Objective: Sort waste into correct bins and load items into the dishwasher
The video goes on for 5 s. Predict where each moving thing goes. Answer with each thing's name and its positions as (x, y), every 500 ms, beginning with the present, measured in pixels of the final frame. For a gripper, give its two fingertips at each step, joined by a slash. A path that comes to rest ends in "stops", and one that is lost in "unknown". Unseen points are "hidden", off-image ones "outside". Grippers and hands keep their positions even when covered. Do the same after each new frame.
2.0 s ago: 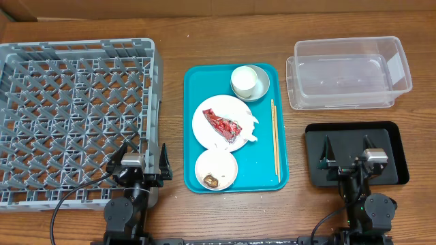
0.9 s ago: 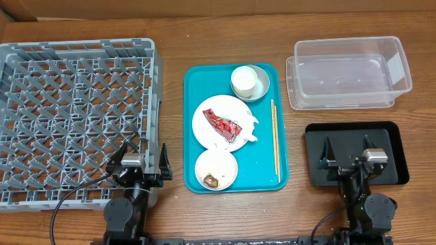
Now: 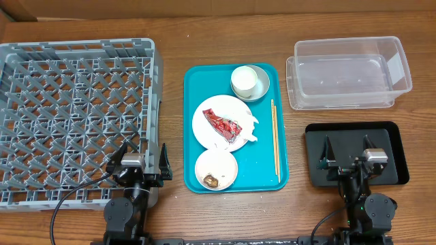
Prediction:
robot's left gripper: (127, 144)/(163, 144) (127, 144)/(163, 144) (127, 144)/(163, 144) (140, 139)/(174, 144) (144, 134)/(172, 154) (163, 103)/(196, 121) (169, 100)/(199, 102) (172, 108)/(200, 98) (196, 113)/(226, 116) (123, 107)/(160, 92) (74, 119)/(105, 92)

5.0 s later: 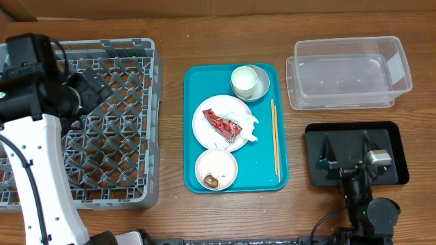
red wrapper: (222, 125) (222, 125) (222, 125) (222, 125) (222, 125) (220, 125) (219, 101) (219, 70) (325, 54) (318, 82) (320, 82)
robot's left gripper: (74, 119)/(105, 92) (54, 129)/(80, 96) (39, 142)/(53, 102) stops
robot's right gripper: (326, 134)/(362, 132) (339, 163)/(357, 133) (302, 113)/(325, 97) (218, 126)/(240, 106) (217, 130)/(236, 119) (222, 130)/(231, 125) (226, 128)/(226, 128) (230, 75)/(230, 75) (329, 57)/(329, 57) (317, 44)/(329, 72) (245, 75)/(272, 87)

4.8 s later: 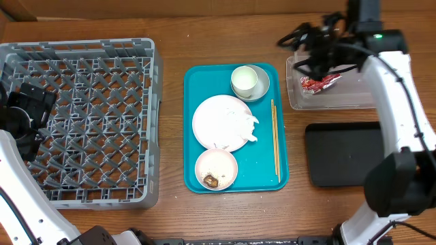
crumpled white tissue: (246, 127) (246, 127) hidden hidden hidden hidden hidden (363, 85) stops
robot's right gripper: (276, 47)/(292, 67) (232, 110)/(256, 114) (244, 131)/(253, 134) (231, 134)/(242, 136) (239, 139)/(239, 139) (238, 103)/(238, 103) (324, 53)/(325, 54) (315, 39)/(340, 55) (225, 96)/(256, 96) (215, 124)/(242, 124) (218, 125)/(236, 127)

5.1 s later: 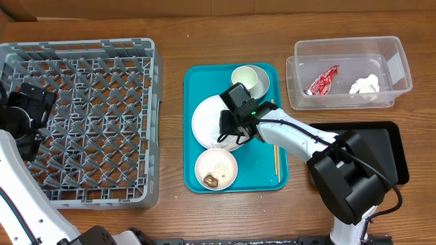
red wrapper: (322, 81) (322, 81) (322, 81) (320, 80) (316, 72) stops
white paper napkin: (223, 125) (223, 120) (304, 52) (343, 63) (349, 75) stops
robot's left gripper: (39, 141)/(54, 102) (39, 142)/(54, 102) (39, 141)/(54, 102) (39, 141)/(54, 102) (39, 142)/(54, 102) (39, 141)/(54, 102) (39, 141)/(54, 102) (39, 141)/(54, 102) (39, 141)/(54, 102) (53, 136)/(63, 96) (192, 84)/(224, 71)
robot's right gripper: (221, 126)/(233, 127) (226, 106)/(226, 106) (328, 43)/(328, 43) (367, 57)/(367, 58) (339, 44)/(357, 67) (378, 30)/(401, 60) (356, 57)/(380, 86) (308, 52)/(337, 73) (374, 54)/(397, 84) (382, 55)/(404, 86) (382, 55)/(404, 86)

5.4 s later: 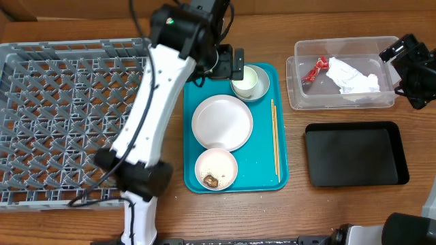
white cup: (244, 80) (244, 80) hidden hidden hidden hidden hidden (87, 63) (57, 79) (71, 74) (76, 79)
robot's left gripper: (201, 76)/(239, 74) (241, 77)/(267, 80) (251, 78)/(269, 85) (252, 84)/(263, 89) (252, 88)/(257, 91) (254, 86)/(254, 86) (213, 50)/(213, 50) (88, 53)/(88, 53) (50, 70)/(50, 70) (62, 65)/(62, 65) (73, 72)/(73, 72)

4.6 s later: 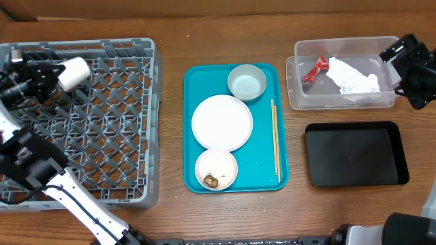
white cup: (74, 73) (77, 80) (71, 87) (71, 92) (68, 96) (64, 103) (63, 108) stops
robot's left gripper: (69, 67)/(69, 67) (70, 72)/(70, 72) (62, 78)/(62, 78) (67, 86)/(67, 86) (60, 93)/(58, 90) (53, 106)/(52, 99) (44, 123)/(44, 123) (72, 80)/(72, 80) (64, 91)/(64, 91) (68, 96)/(68, 95) (56, 103)/(56, 103)

